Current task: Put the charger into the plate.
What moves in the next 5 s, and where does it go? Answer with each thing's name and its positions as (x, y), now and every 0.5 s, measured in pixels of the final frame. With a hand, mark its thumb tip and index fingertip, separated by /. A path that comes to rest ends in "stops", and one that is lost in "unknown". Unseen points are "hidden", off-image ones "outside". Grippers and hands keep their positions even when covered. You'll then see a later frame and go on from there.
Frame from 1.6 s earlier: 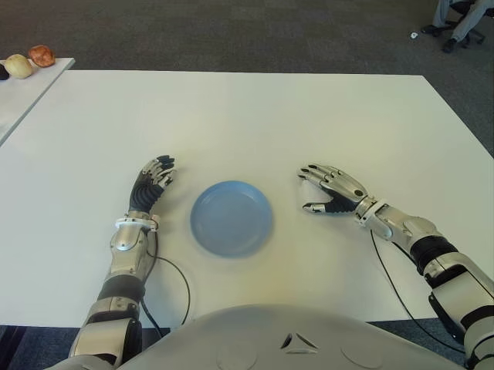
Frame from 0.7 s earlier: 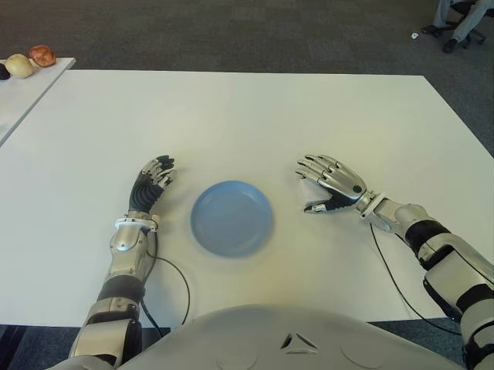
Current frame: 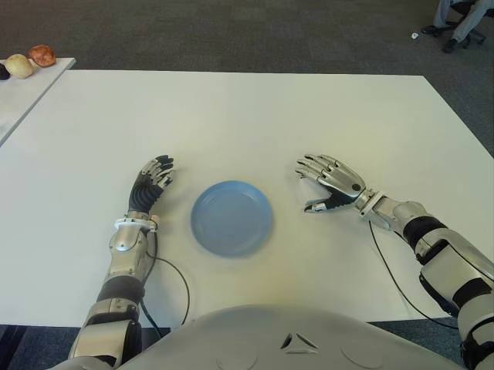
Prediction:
white charger: (319, 193) (319, 193) (319, 193) (319, 193) (319, 193) (322, 192) (325, 192) (325, 191) (324, 190) (323, 186) (319, 174)
right robot hand: (304, 210)/(296, 171) (304, 210)/(296, 173) (304, 210)/(296, 175) (304, 210)/(296, 175) (304, 210)/(296, 174) (304, 210)/(301, 176) (304, 211)/(308, 178) (304, 211)/(307, 176) (304, 211)/(307, 175) (304, 208)/(307, 172) (300, 197)/(303, 160)

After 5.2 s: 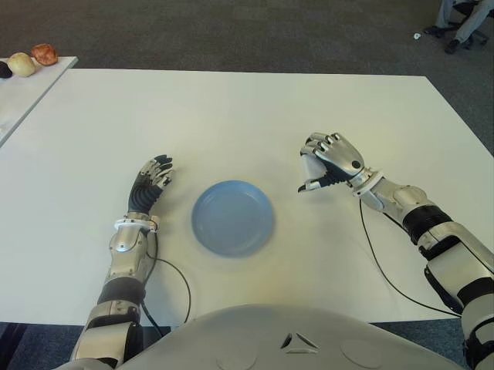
white charger: (317, 166) (301, 154) (275, 157) (264, 166) (257, 173) (252, 181) (250, 188) (248, 195) (245, 201) (238, 206) (236, 206)
left robot hand: (174, 170)/(171, 160) (175, 168)/(172, 158) (176, 167)/(172, 156) (176, 166)/(173, 156) (179, 167)/(176, 157) (182, 167)/(180, 158) (184, 168)/(181, 158) stops
right robot hand: (298, 190)/(301, 153) (283, 181)/(285, 140) (259, 187)/(259, 143) (249, 195)/(247, 152) (242, 200)/(240, 159) (238, 208)/(236, 166) (237, 215)/(233, 173) (235, 221)/(231, 180) (232, 228)/(228, 185) (226, 235)/(222, 190) (223, 236)/(219, 190)

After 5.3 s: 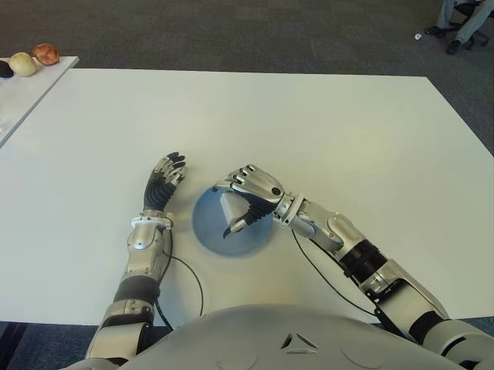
white charger: (236, 207) (238, 220) (238, 227) (236, 228) stops
left robot hand: (186, 167)/(183, 157) (186, 166)/(175, 153) (185, 166)/(174, 152) (185, 166)/(179, 156) (186, 166)/(183, 159) (189, 165)/(187, 160) (190, 164)/(188, 159) (190, 164)/(187, 157) (190, 165)/(186, 155) (191, 165)/(184, 153) (190, 165)/(180, 150)
right robot hand: (223, 237)/(213, 189) (223, 232)/(209, 186) (224, 226)/(209, 182) (227, 219)/(213, 177) (230, 192)/(223, 150) (240, 120)/(254, 81) (251, 133)/(273, 99) (261, 149)/(286, 119) (266, 162)/(287, 137) stops

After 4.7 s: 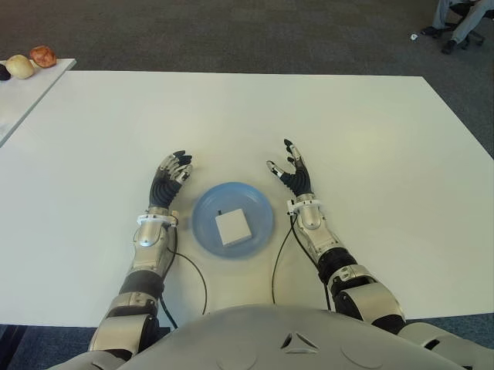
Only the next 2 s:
left robot hand: (191, 165)/(184, 152) (189, 165)/(177, 148) (188, 165)/(173, 147) stops

